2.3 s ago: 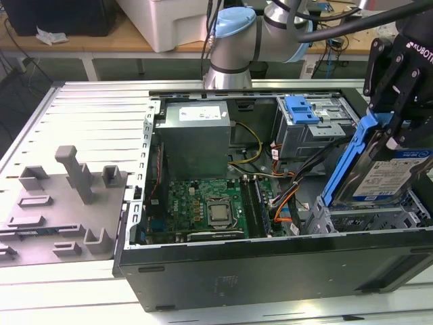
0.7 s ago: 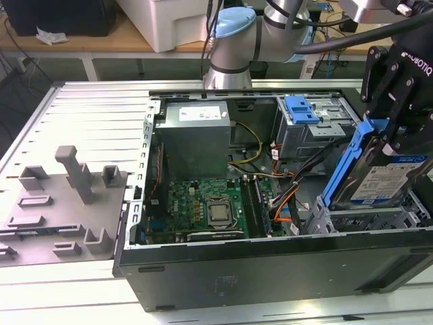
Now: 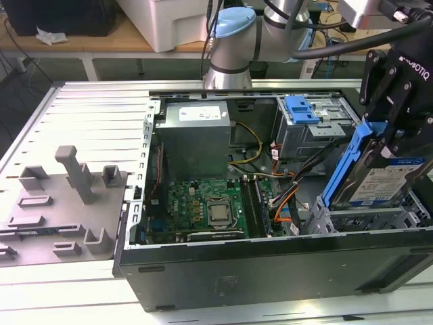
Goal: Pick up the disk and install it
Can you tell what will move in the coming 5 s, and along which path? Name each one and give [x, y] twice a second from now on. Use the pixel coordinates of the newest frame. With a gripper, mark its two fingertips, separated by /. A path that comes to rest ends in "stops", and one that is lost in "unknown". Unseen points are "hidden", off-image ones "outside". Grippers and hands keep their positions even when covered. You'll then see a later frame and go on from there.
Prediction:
hard disk in blue caddy: [377, 171] [376, 173] [375, 174] [374, 175] [373, 176] [372, 178] [370, 181] [367, 186] [359, 200] [351, 215] [345, 227]
gripper: [365, 146]/[375, 162] [364, 148]/[374, 164] [363, 149]/[373, 166] [362, 151]/[372, 167] [361, 152]/[371, 169] [360, 154]/[370, 170] [360, 155]/[369, 171] [356, 161]/[365, 178] [356, 162]/[365, 178] [354, 155]/[369, 183] [353, 153]/[371, 185]

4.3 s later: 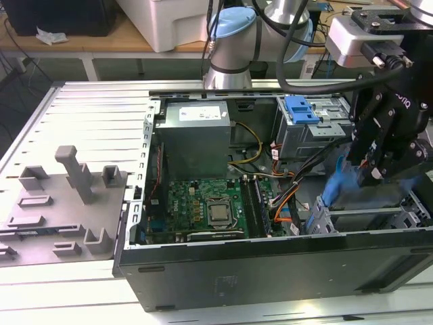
hard disk in blue caddy: [353, 211] [347, 222] [344, 229] stops
gripper: [355, 159]/[367, 180] [353, 153]/[371, 185] [353, 153]/[371, 185] [353, 153]/[370, 184] [353, 153]/[370, 184] [353, 153]/[370, 184] [353, 153]/[370, 184] [355, 148]/[372, 178] [364, 146]/[380, 175] [368, 150]/[378, 171] [372, 150]/[380, 171]

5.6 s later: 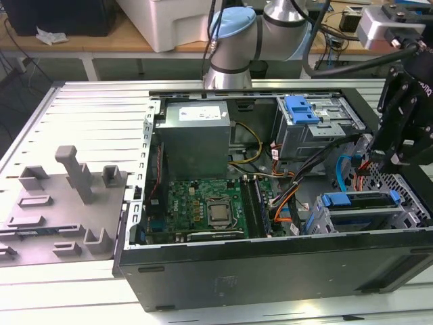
gripper: [379, 148]/[387, 168] [383, 147]/[392, 167] [387, 145]/[396, 164] [384, 140]/[392, 158] [379, 137]/[387, 153] [379, 137]/[385, 150] [379, 136]/[385, 149] [381, 137]/[387, 148] [380, 135]/[387, 146] [378, 133]/[385, 143] [376, 132]/[383, 142]

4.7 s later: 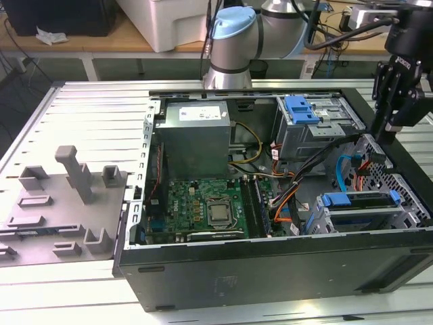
gripper: [377, 131]/[384, 141] [376, 133]/[382, 142] [375, 135]/[381, 144] [375, 136]/[381, 146] [377, 140]/[383, 150] [376, 145]/[382, 155] [375, 148]/[382, 158] [374, 147]/[381, 157] [376, 148]/[383, 156] [378, 147]/[385, 155] [373, 147]/[380, 154]

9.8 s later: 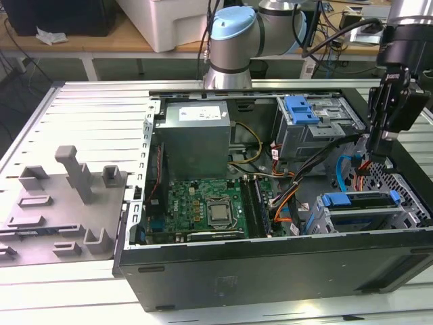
gripper: [375, 148]/[382, 152] [374, 148]/[381, 153] [375, 149]/[382, 154] [375, 149]/[381, 154] [374, 149]/[381, 154] [374, 149]/[381, 154] [376, 151]/[379, 153] [377, 152]/[378, 153] [375, 152]/[377, 153] [373, 152]/[374, 153] [371, 154]/[373, 155]

